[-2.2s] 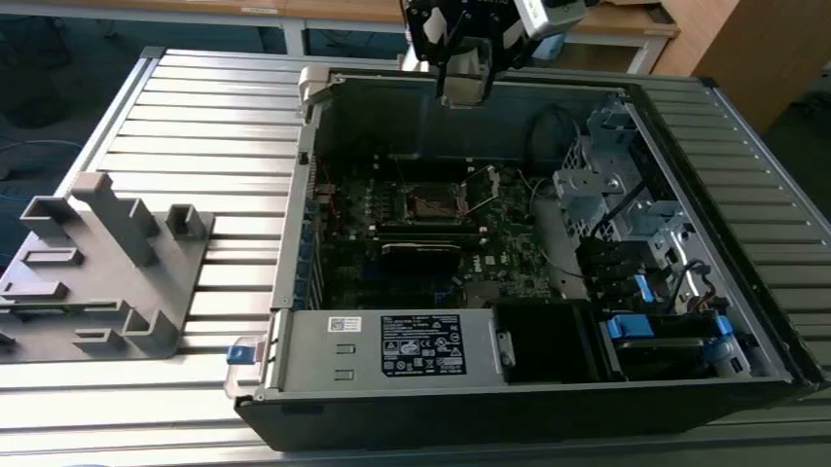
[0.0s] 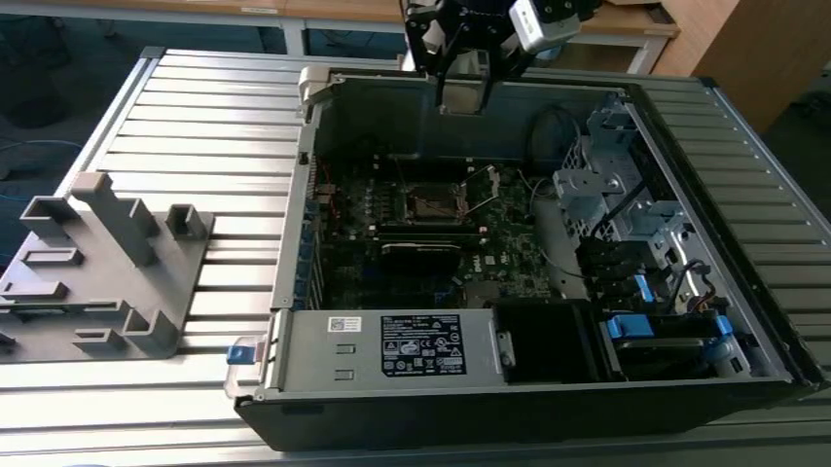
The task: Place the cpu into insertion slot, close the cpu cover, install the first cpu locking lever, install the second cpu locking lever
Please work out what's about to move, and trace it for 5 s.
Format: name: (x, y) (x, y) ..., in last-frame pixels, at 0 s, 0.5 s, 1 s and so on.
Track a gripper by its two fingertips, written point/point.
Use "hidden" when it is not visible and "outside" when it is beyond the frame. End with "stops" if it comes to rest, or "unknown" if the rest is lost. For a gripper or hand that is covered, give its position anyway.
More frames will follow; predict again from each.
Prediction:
silver CPU chip: (461, 99) (460, 105) (459, 111) (459, 113) (458, 115) (457, 118) (457, 118) (457, 122) (457, 125) stops
gripper: (476, 110)/(439, 109) (476, 114)/(439, 114) (475, 120)/(439, 120) (474, 122)/(439, 121) (474, 123)/(438, 123) (473, 126)/(438, 126) (473, 127)/(438, 127) (473, 129)/(438, 129) (472, 134)/(437, 134) stops

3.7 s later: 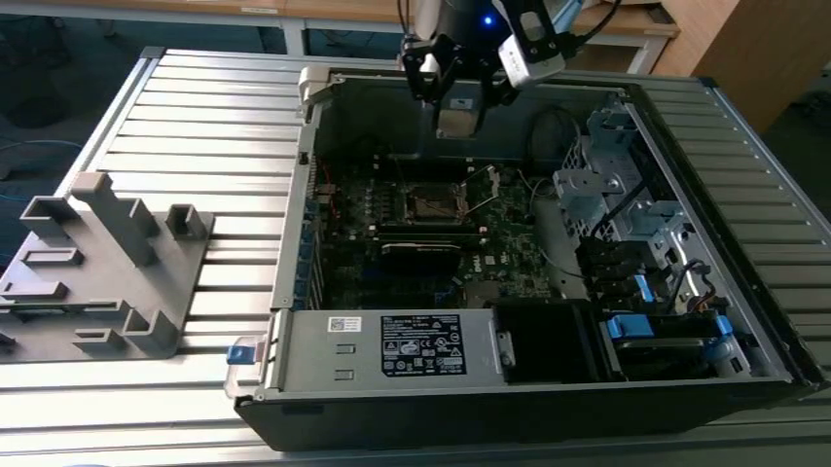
silver CPU chip: (457, 123) (456, 126) (455, 128) (454, 131) (454, 133) (454, 135) (453, 136) (452, 141) (451, 145) (450, 149) (449, 154)
gripper: (472, 131)/(437, 131) (472, 134)/(437, 134) (471, 138)/(437, 137) (471, 139)/(436, 139) (471, 139)/(436, 139) (470, 143)/(436, 143) (470, 143)/(436, 143) (469, 146)/(435, 146) (468, 151)/(435, 151) (468, 155)/(435, 155) (466, 159)/(433, 159)

